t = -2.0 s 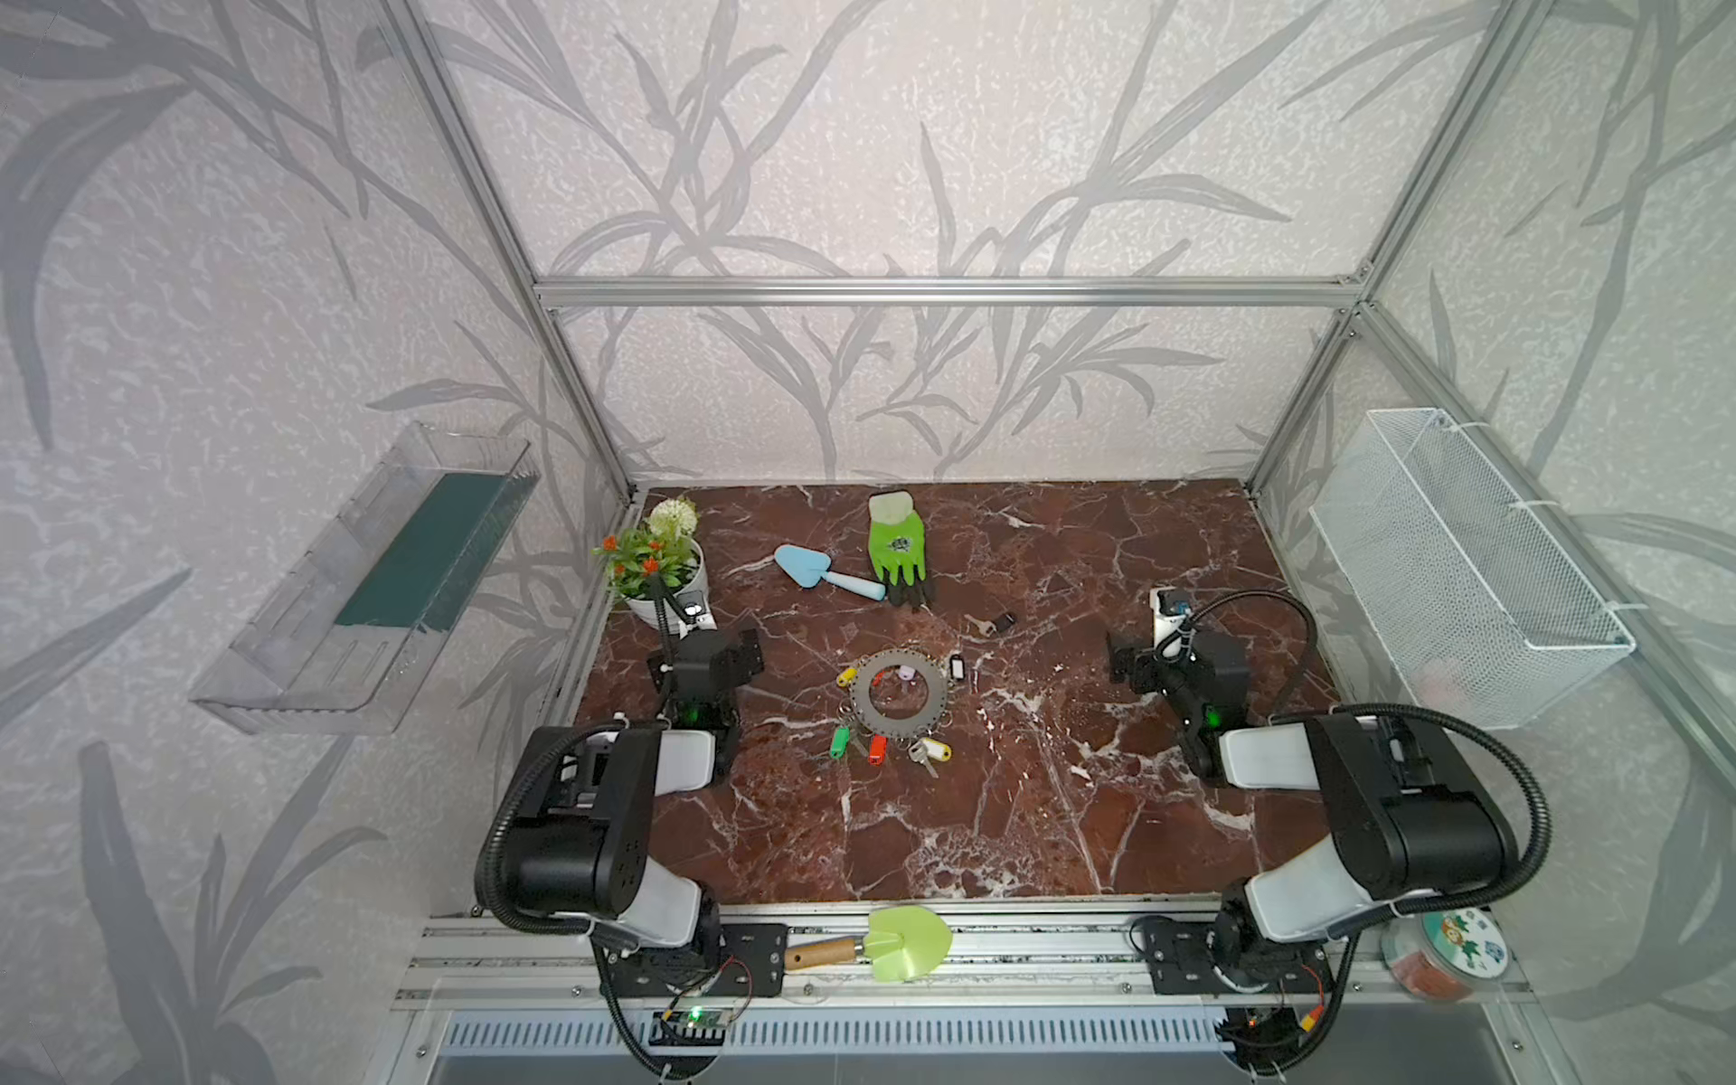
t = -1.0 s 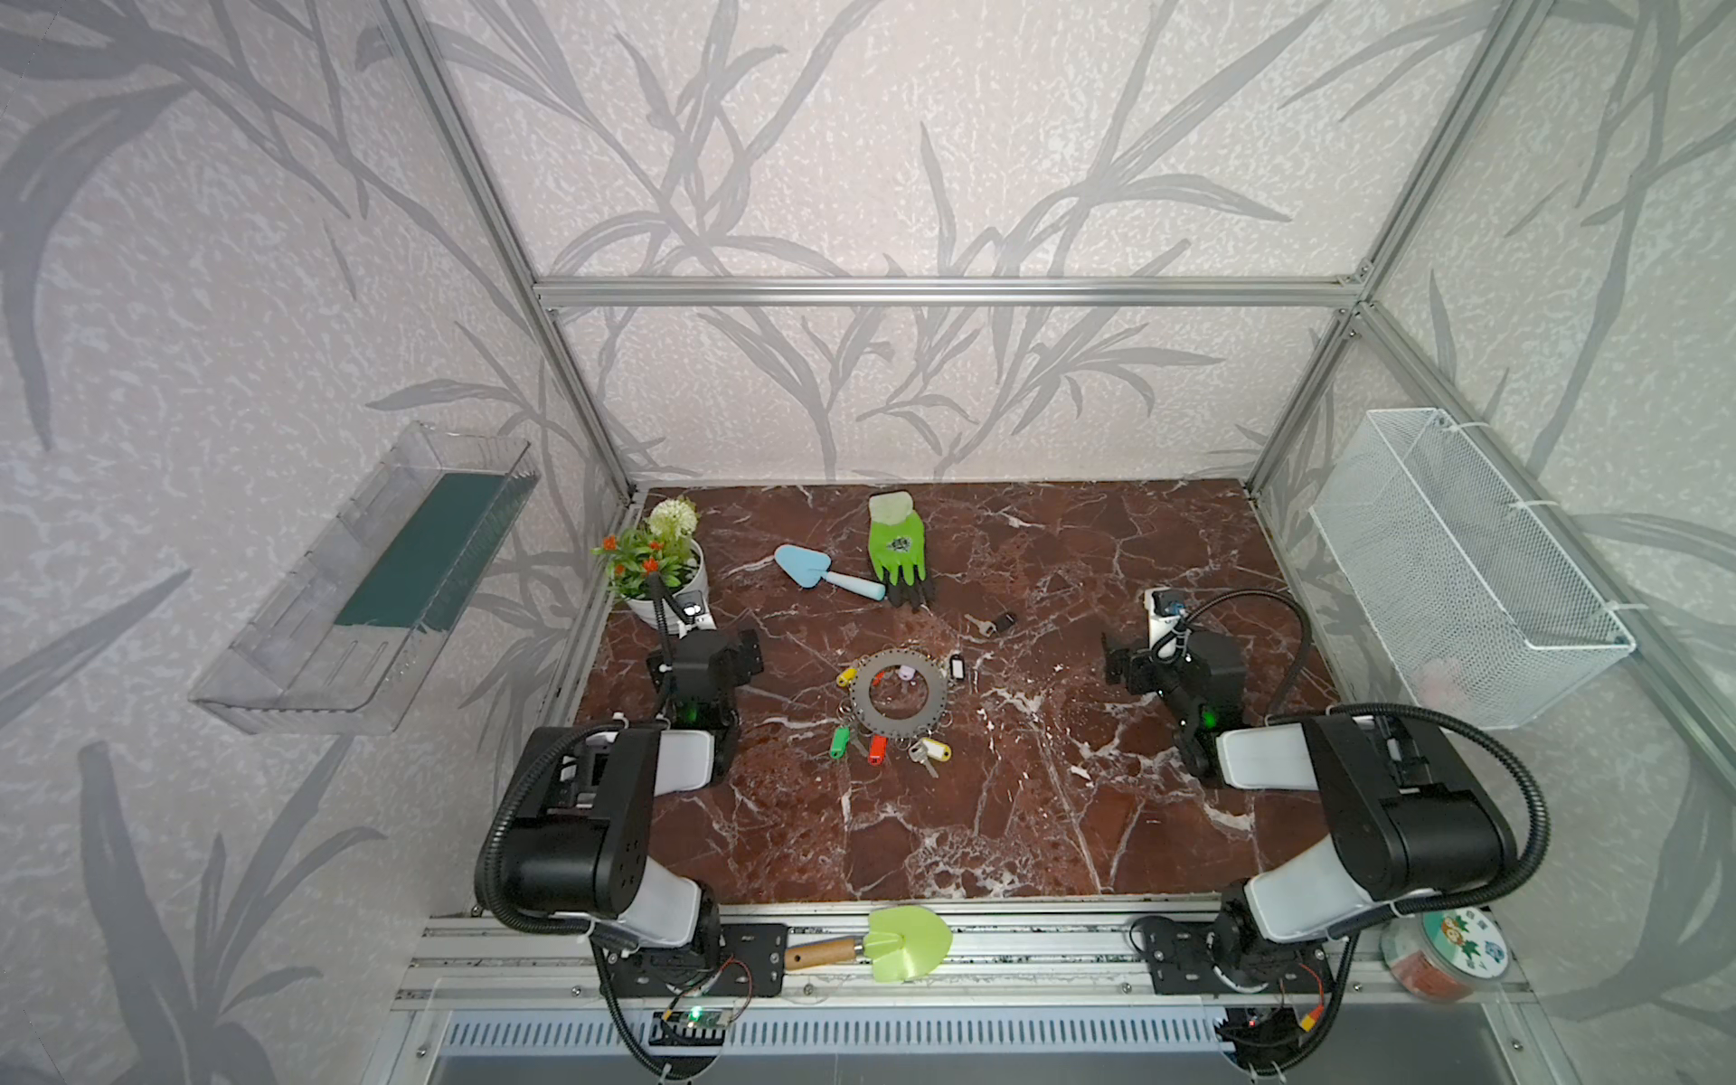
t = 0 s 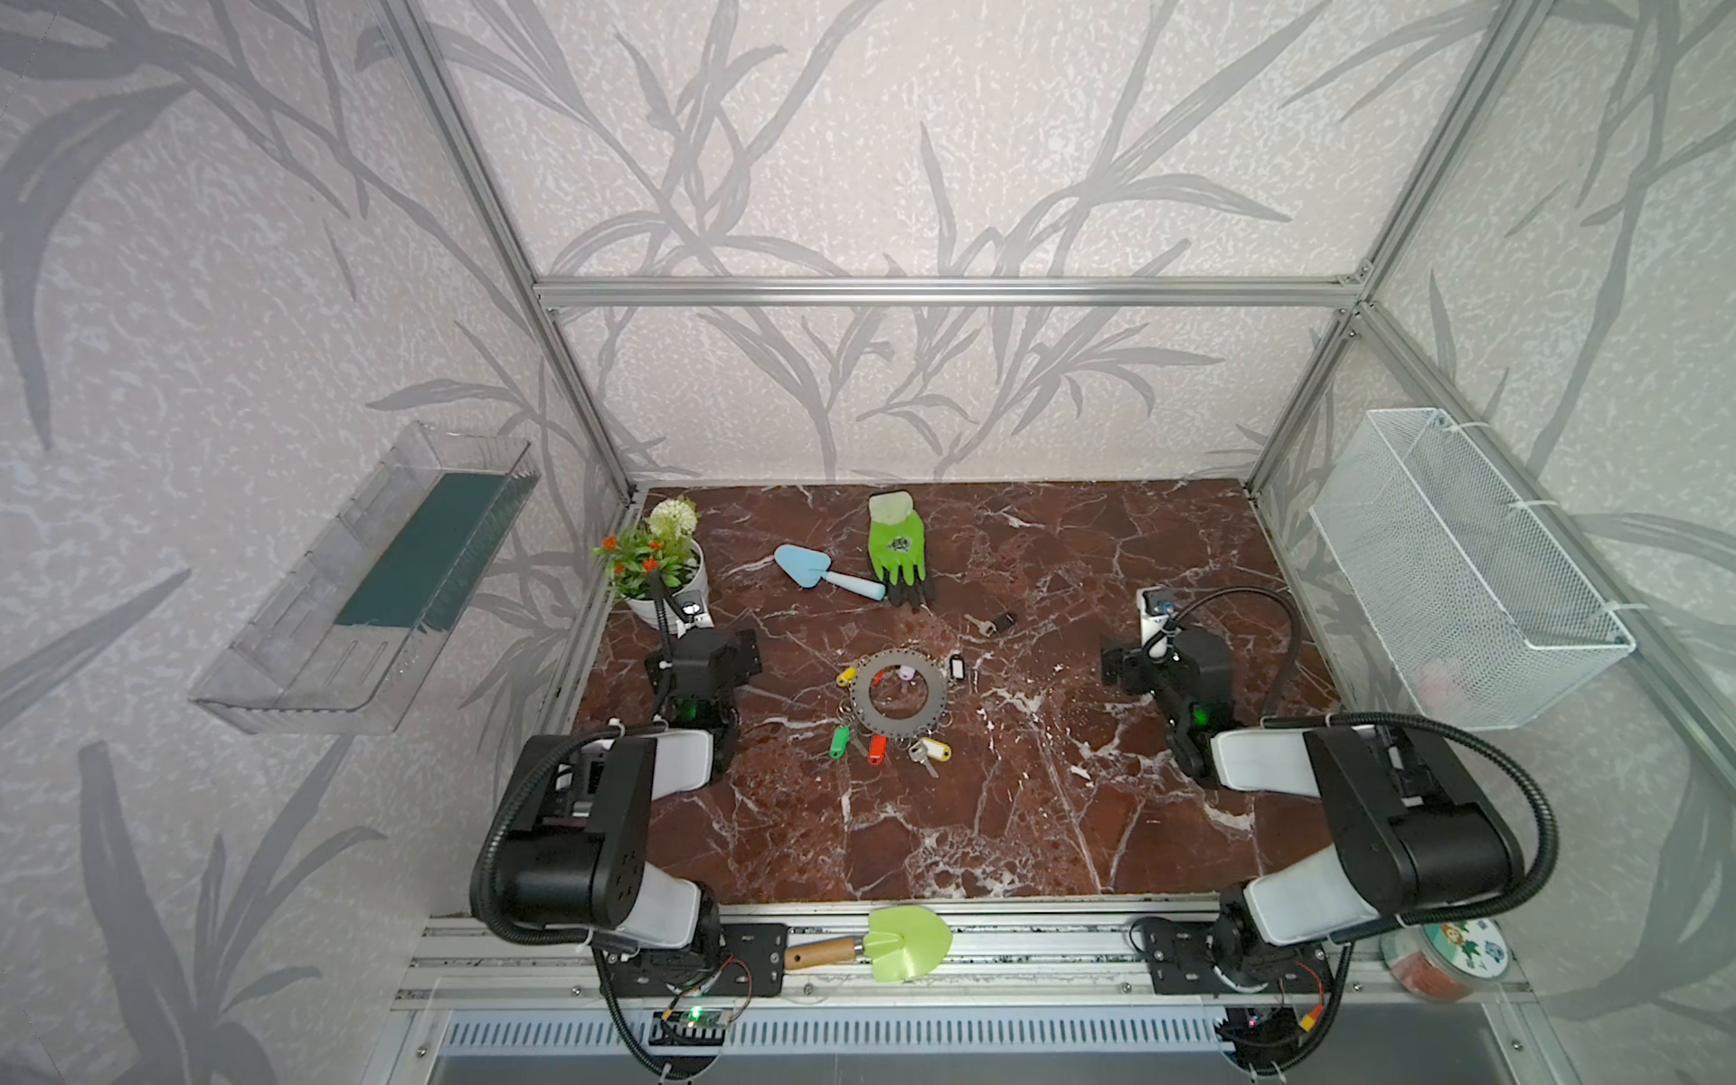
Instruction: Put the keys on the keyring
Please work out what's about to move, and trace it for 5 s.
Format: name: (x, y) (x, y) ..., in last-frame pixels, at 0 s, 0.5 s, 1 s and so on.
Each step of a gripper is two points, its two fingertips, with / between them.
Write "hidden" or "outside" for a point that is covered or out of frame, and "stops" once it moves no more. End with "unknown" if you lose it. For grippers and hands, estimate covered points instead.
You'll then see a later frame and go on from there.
large metal keyring with tagged keys: (898, 697) (898, 697) (898, 697) (898, 697) (898, 697) (898, 697) (899, 697) (901, 697) (911, 677) (923, 655) (928, 657)
left gripper: (749, 640)/(686, 640) (762, 613)/(727, 583) (849, 641)/(828, 609) (890, 635)/(864, 622) (884, 652)/(851, 649) (883, 655)/(851, 652) (879, 657)/(858, 655) (873, 659)/(865, 659) (891, 646)/(885, 643) (911, 630)/(908, 623) (922, 626)/(920, 618)
right gripper: (1104, 673)/(1112, 637) (1090, 627)/(1096, 572) (1055, 684)/(1046, 645) (1001, 730)/(988, 699) (995, 730)/(982, 703) (993, 730)/(982, 703) (992, 730)/(981, 703) (990, 730)/(979, 703) (1011, 712)/(994, 676) (1035, 692)/(1010, 644) (1022, 681)/(1002, 629)

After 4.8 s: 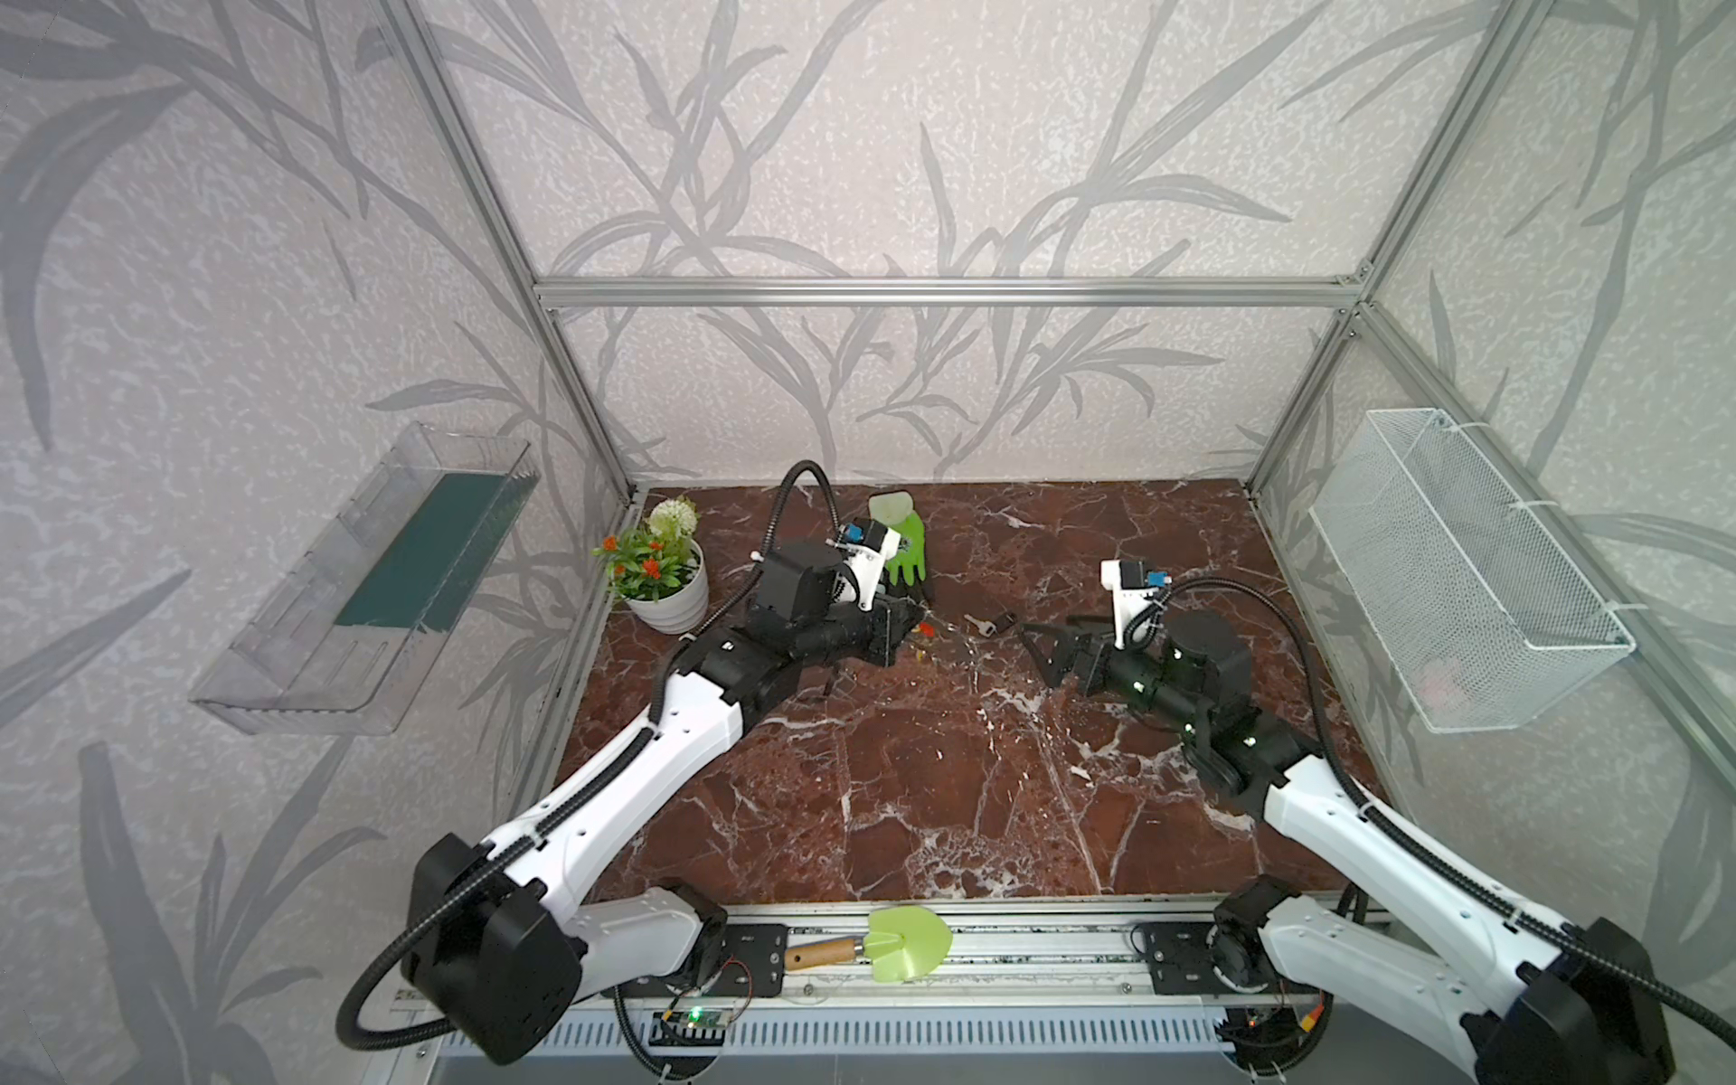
large metal keyring with tagged keys: (928, 643) (929, 673) (935, 703) (946, 714) (947, 720) (939, 724) (940, 723) (941, 722) (944, 719) (948, 715) (958, 713)
left gripper: (920, 618)/(917, 610) (924, 634)/(923, 628) (930, 650)/(930, 645) (935, 673)/(935, 668) (938, 678)/(938, 673) (938, 678)/(938, 673) (937, 677)/(936, 669) (936, 676)/(934, 665) (919, 671)/(900, 647) (928, 677)/(910, 648) (946, 685)/(931, 657)
right gripper: (1044, 681)/(1015, 627) (996, 681)/(987, 632) (954, 679)/(963, 637) (948, 675)/(959, 646) (940, 675)/(951, 655) stops

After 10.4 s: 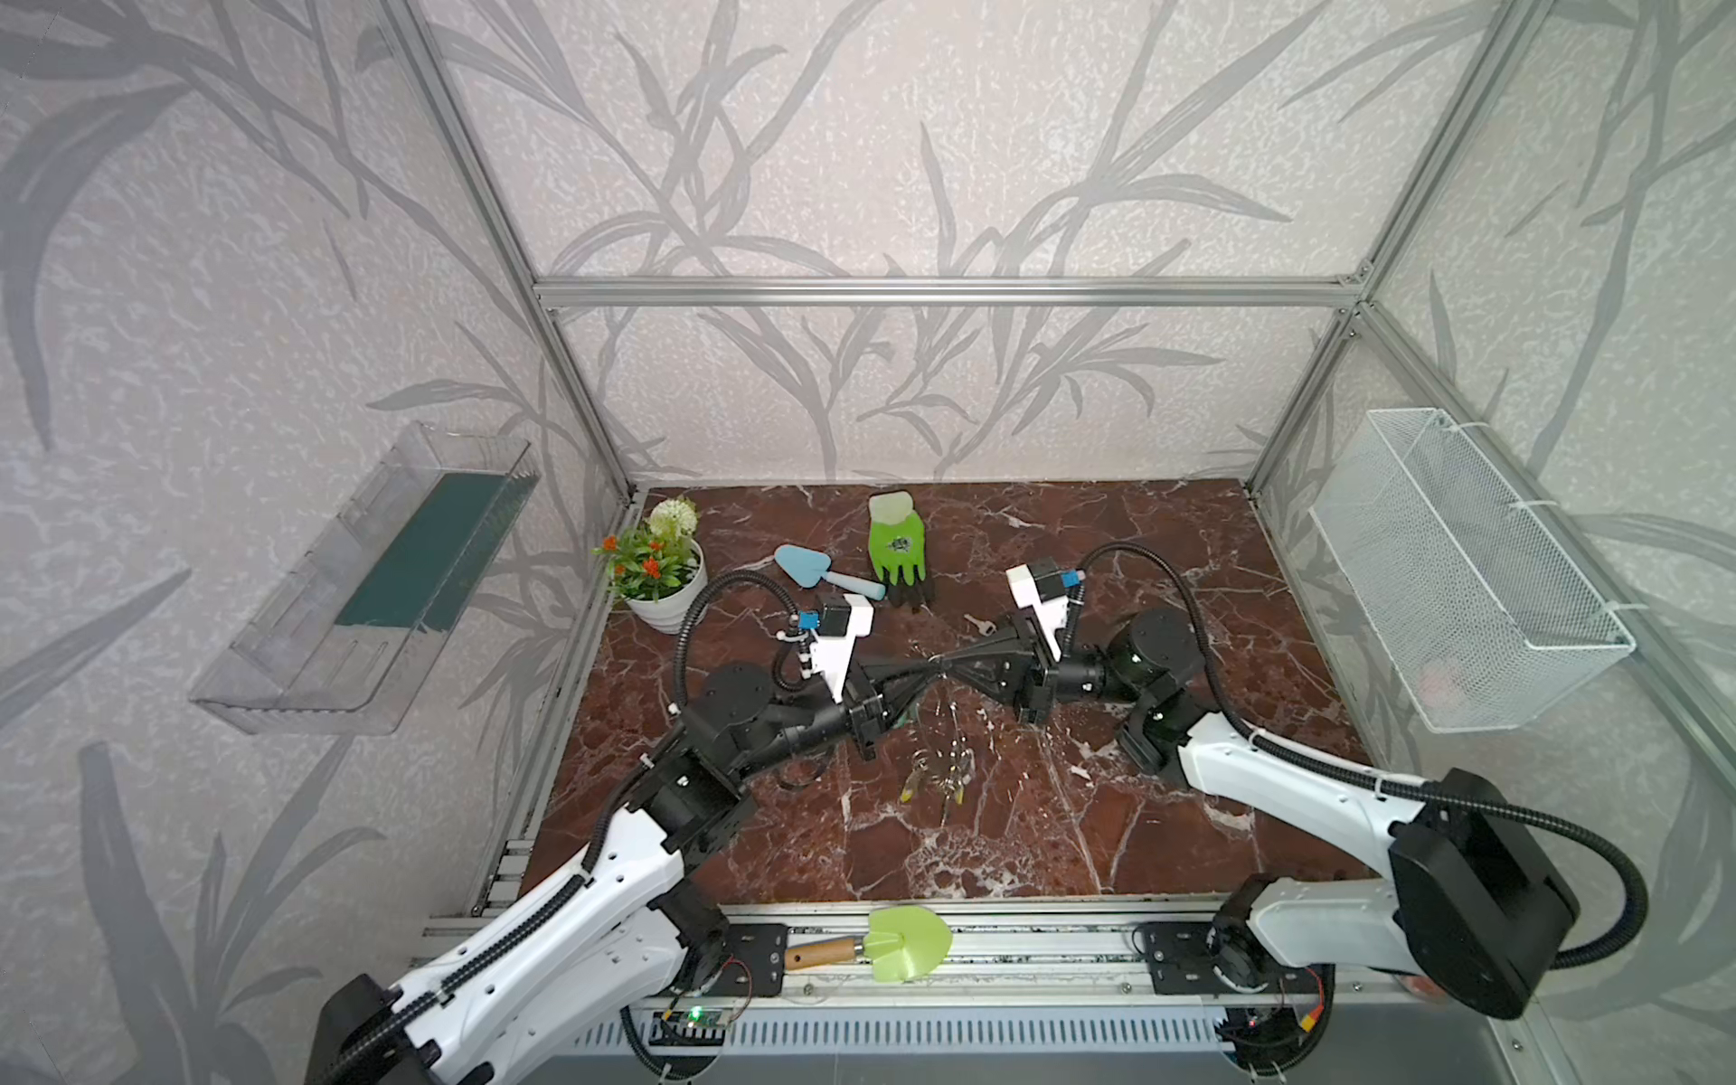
large metal keyring with tagged keys: (947, 713) (933, 713) (920, 705) (901, 712) (885, 726) (886, 727) (883, 728) (880, 730) (888, 729) stops
key with black tag: (995, 627) hidden (995, 627) hidden hidden hidden hidden hidden hidden (1001, 641) (986, 660)
left gripper: (941, 667)/(938, 662) (930, 673)/(928, 667) (917, 667)/(915, 661) (891, 678)/(889, 672) (876, 688)/(873, 683) (876, 689)/(873, 684) (877, 690)/(875, 685) stops
right gripper: (941, 665)/(941, 656) (952, 659)/(955, 635) (982, 640)/(987, 620) (994, 646)/(989, 626) (989, 639)/(976, 620) (992, 640)/(978, 623) (989, 638)/(979, 626) (985, 635)/(979, 629) (992, 635)/(987, 629) (1005, 634)/(1000, 629) (991, 643)/(990, 637)

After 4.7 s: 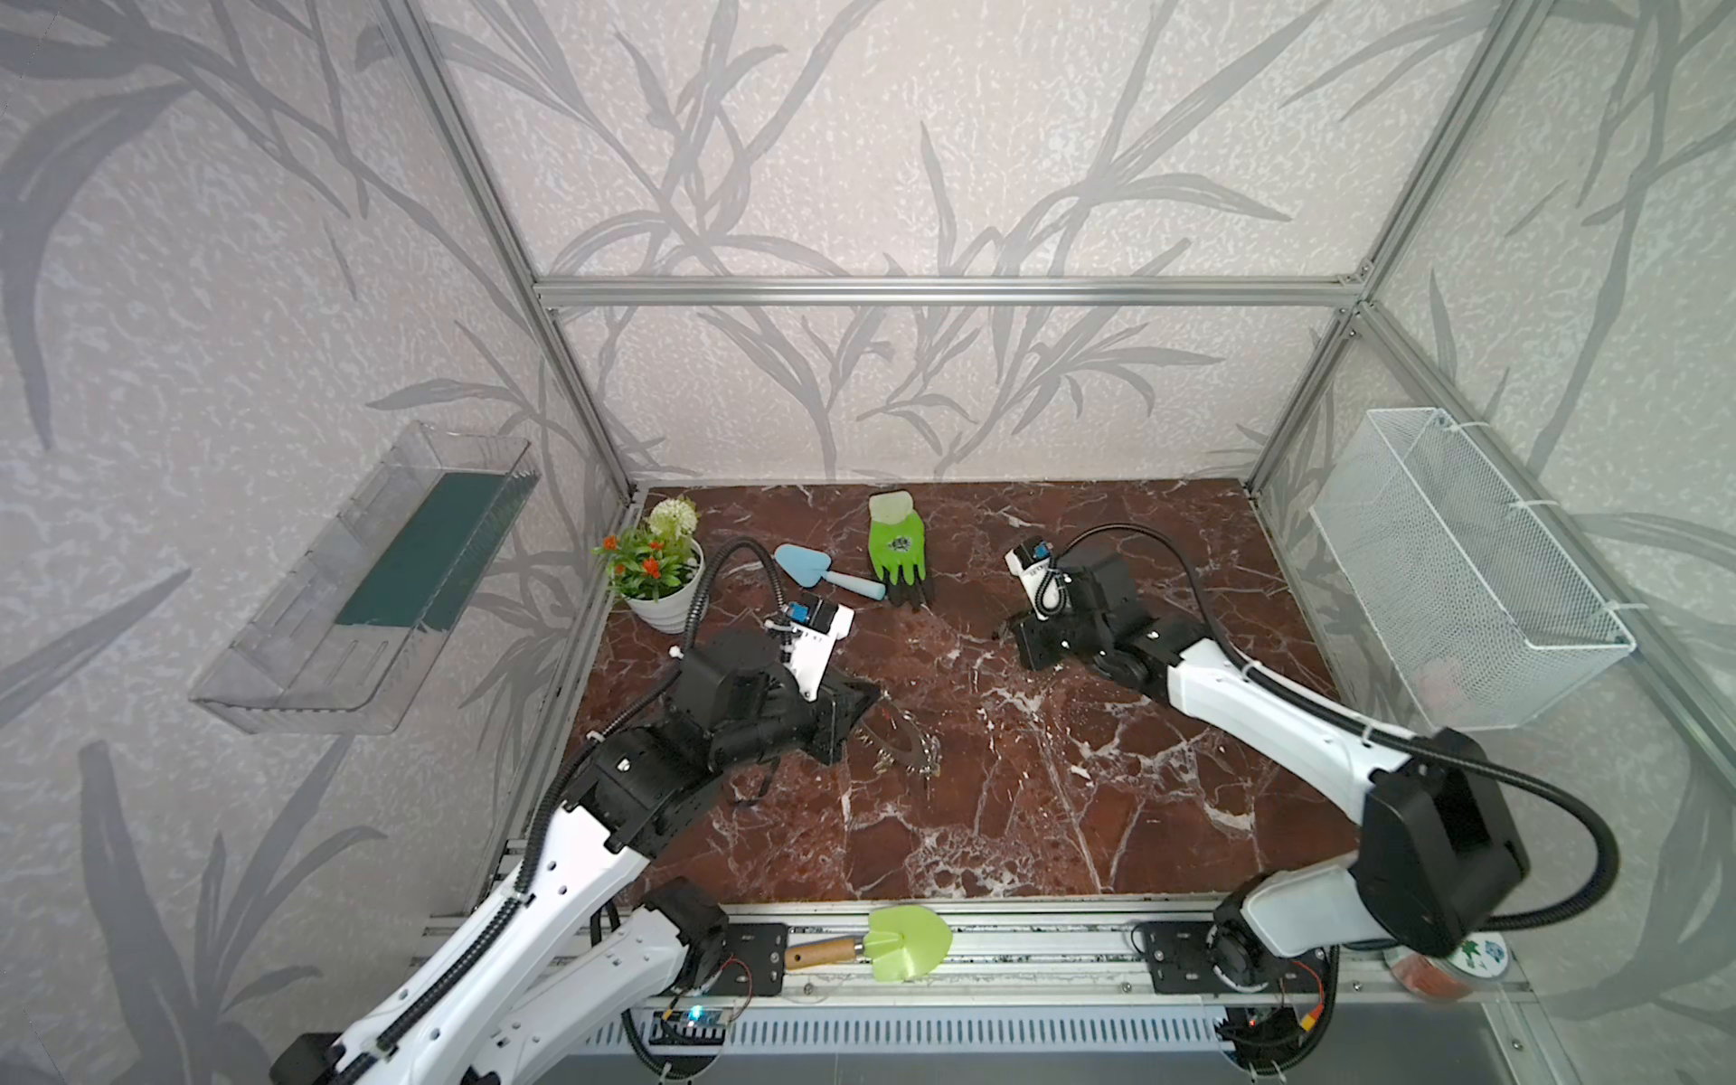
large metal keyring with tagged keys: (892, 727) (901, 722) (932, 722) (941, 719) (937, 719) (934, 717) (934, 715) (940, 711) (949, 704) stops
key with black tag: (1001, 646) (976, 670) (961, 690) (951, 697) (945, 695) (939, 693) (936, 691) (939, 688) (945, 686) (955, 684) (960, 681)
left gripper: (884, 692)/(882, 686) (895, 684)/(892, 678) (924, 684)/(922, 678) (935, 686)/(932, 680) (934, 686)/(931, 681) (930, 683)/(927, 678) (927, 680)/(925, 675) (926, 675)/(923, 670) (930, 673)/(928, 667) (942, 668)/(939, 663) (953, 661)/(950, 655)
right gripper: (1012, 632)/(1009, 624) (976, 651)/(976, 646) (958, 669)/(958, 664) (944, 675)/(944, 669) (939, 673)/(939, 668) (935, 671)/(935, 666) (933, 670)/(933, 664) (935, 668)/(935, 663) (939, 667)/(939, 662) (952, 663)/(952, 658) (957, 662)/(957, 656)

